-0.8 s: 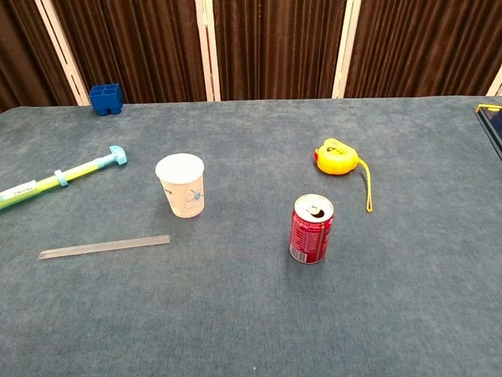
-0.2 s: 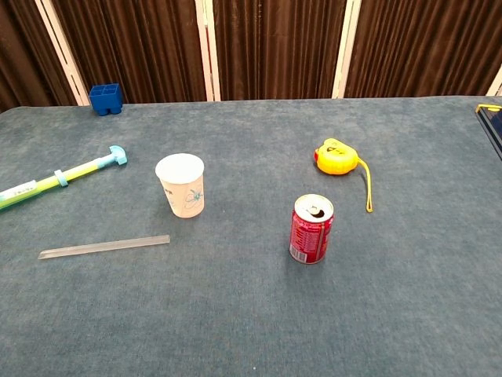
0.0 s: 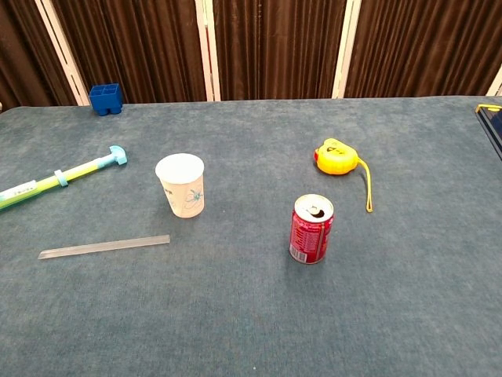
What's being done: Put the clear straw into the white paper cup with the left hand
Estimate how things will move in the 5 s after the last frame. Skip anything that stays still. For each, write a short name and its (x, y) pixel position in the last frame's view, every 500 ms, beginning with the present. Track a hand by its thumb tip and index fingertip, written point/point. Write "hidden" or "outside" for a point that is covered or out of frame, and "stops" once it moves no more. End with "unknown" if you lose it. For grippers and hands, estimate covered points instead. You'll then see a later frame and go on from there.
clear straw: (104, 247) (104, 247) (104, 247) (104, 247) (104, 247) (105, 249) (103, 241) (112, 185) (143, 127) (174, 97) (181, 114)
left robot hand: outside outside (49, 237)/(52, 225) (71, 245)/(80, 230) (90, 252)/(100, 236) (100, 256)/(105, 243) (100, 247)/(104, 237) (109, 192)/(114, 181) (141, 138)/(145, 128) (176, 111)/(178, 104) (180, 124)/(184, 116)

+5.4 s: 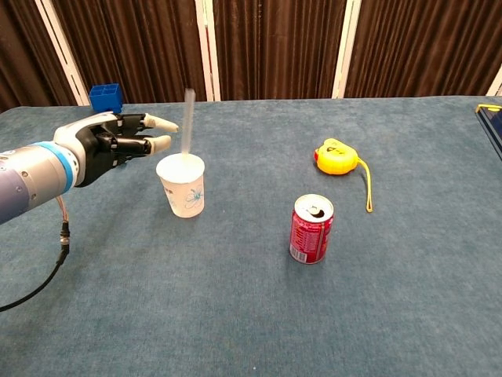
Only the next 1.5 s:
left robot hand: (169, 141)/(177, 129) (147, 152)/(157, 125) (72, 198)/(95, 139) (0, 200)/(31, 138)

